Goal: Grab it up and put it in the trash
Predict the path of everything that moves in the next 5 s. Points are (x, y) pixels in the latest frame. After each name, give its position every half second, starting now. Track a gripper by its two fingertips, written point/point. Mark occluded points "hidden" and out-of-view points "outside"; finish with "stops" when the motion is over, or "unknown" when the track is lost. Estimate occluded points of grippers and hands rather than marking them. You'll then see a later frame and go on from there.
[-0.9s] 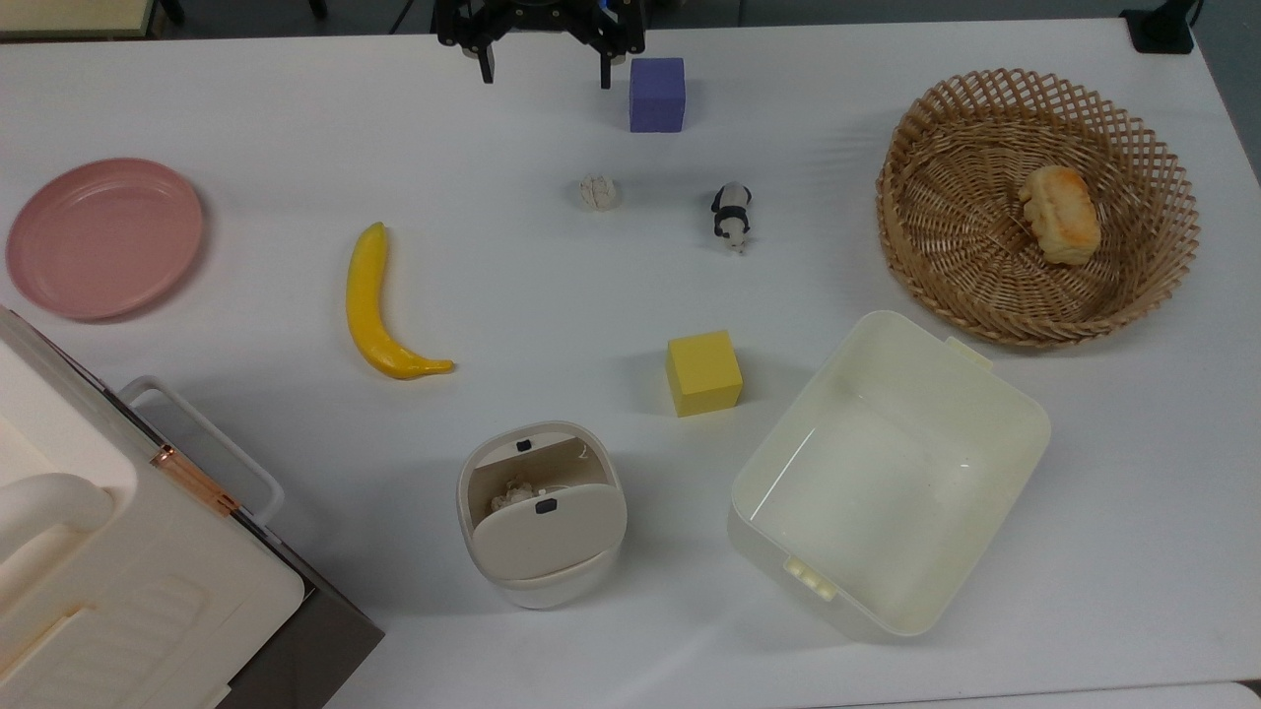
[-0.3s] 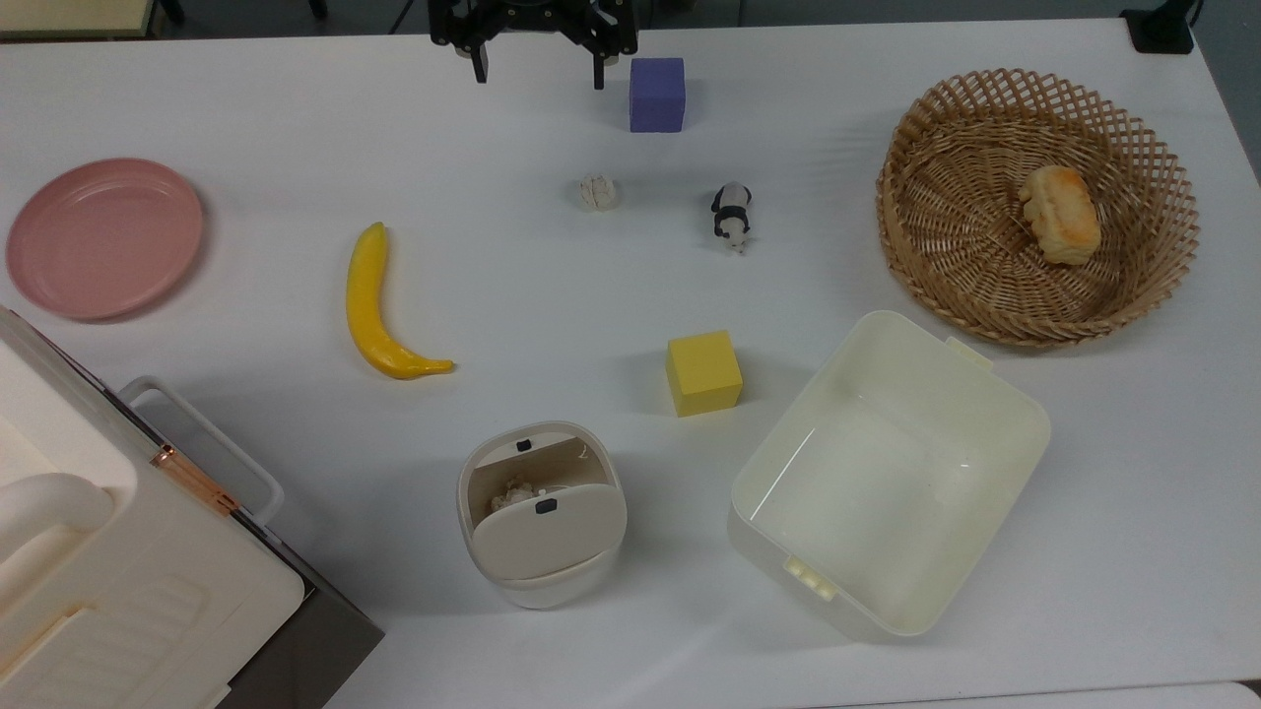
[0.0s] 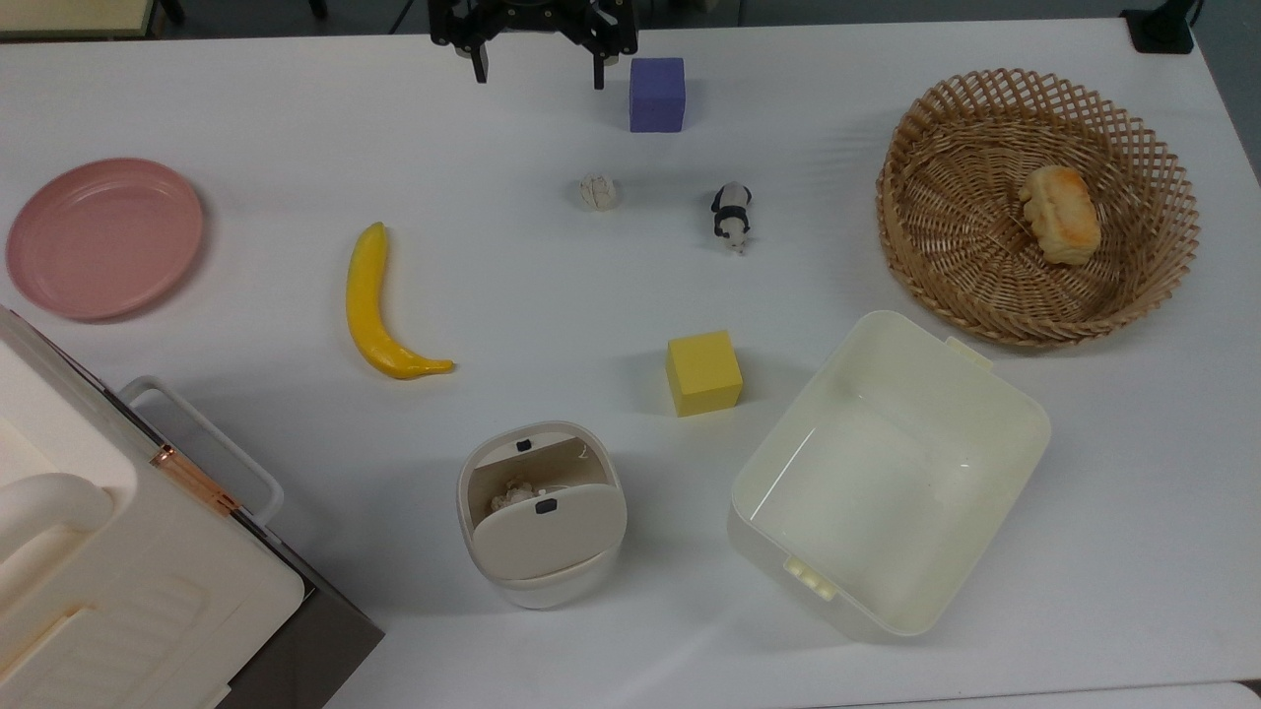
crumpled white paper ball: (599, 191) (599, 191) (599, 191) (599, 191) (601, 194) (611, 199) (580, 209) (535, 304) (546, 442) (544, 475) (544, 494)
gripper: (485, 77)/(592, 82) (490, 67)/(593, 66) (527, 104)/(614, 95) (549, 159)/(618, 149) (575, 190)/(626, 180) (599, 200)/(623, 195) (580, 215)/(610, 210) (511, 324)/(548, 323) (528, 457)/(565, 459) (489, 449)/(595, 457) (471, 336)/(588, 349)

